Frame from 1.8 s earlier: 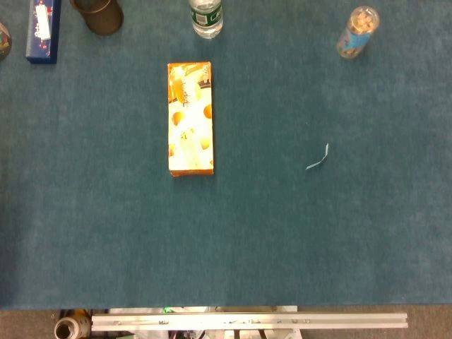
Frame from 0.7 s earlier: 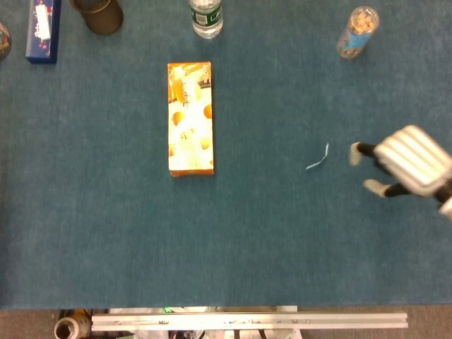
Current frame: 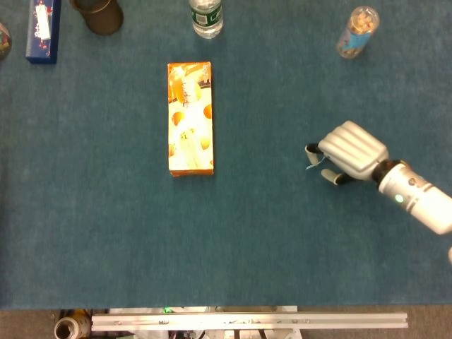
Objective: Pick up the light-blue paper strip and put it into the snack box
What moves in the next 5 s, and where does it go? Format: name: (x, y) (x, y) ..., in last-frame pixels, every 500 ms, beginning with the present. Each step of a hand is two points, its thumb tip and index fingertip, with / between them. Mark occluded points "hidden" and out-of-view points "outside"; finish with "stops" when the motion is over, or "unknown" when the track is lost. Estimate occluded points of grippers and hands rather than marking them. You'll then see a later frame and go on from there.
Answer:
light-blue paper strip: (321, 160) (321, 160) (321, 160) (318, 160) (295, 147) (252, 144) (222, 145) (203, 142) (193, 142) (192, 144) (193, 147)
right robot hand: (323, 172)/(316, 164) (320, 170)/(312, 163) (318, 167)/(309, 159) (311, 166)/(312, 162) (287, 155)/(292, 152) (245, 153)/(250, 149) (213, 155)/(217, 150) (193, 150)/(198, 146) (181, 150)/(186, 146) (182, 153)/(182, 144) (189, 151)/(177, 128)

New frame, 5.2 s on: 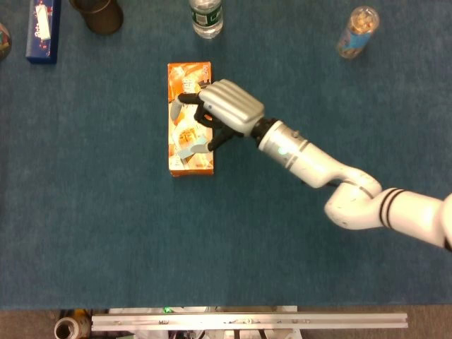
left robot hand: outside outside (59, 167)/(89, 117) (119, 150)/(156, 121) (158, 148)/(193, 125) (168, 153)/(202, 133) (170, 157)/(202, 140) (169, 157)/(199, 139) (169, 155)/(199, 137) (169, 157)/(201, 138) (172, 159)/(203, 141)
right robot hand: (192, 149)/(174, 118) (270, 103)/(262, 99) (410, 90)/(399, 93) (441, 85)/(427, 83) (443, 83)/(424, 65) (450, 84)/(435, 63) (451, 86)/(447, 62) outside outside outside outside

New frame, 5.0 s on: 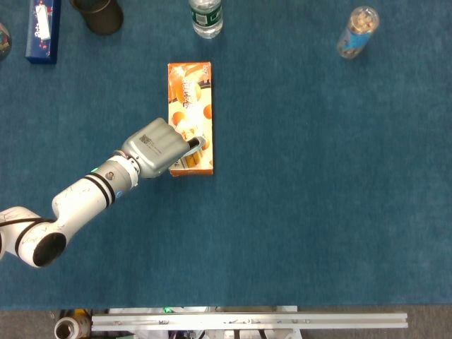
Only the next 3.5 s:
left robot hand: (172, 159)/(203, 141) (174, 162)/(203, 144) (172, 159)/(203, 141) (174, 158)/(205, 139) (174, 158)/(205, 139) (170, 155)/(201, 135) (164, 150)/(198, 124) (81, 135)/(99, 87)

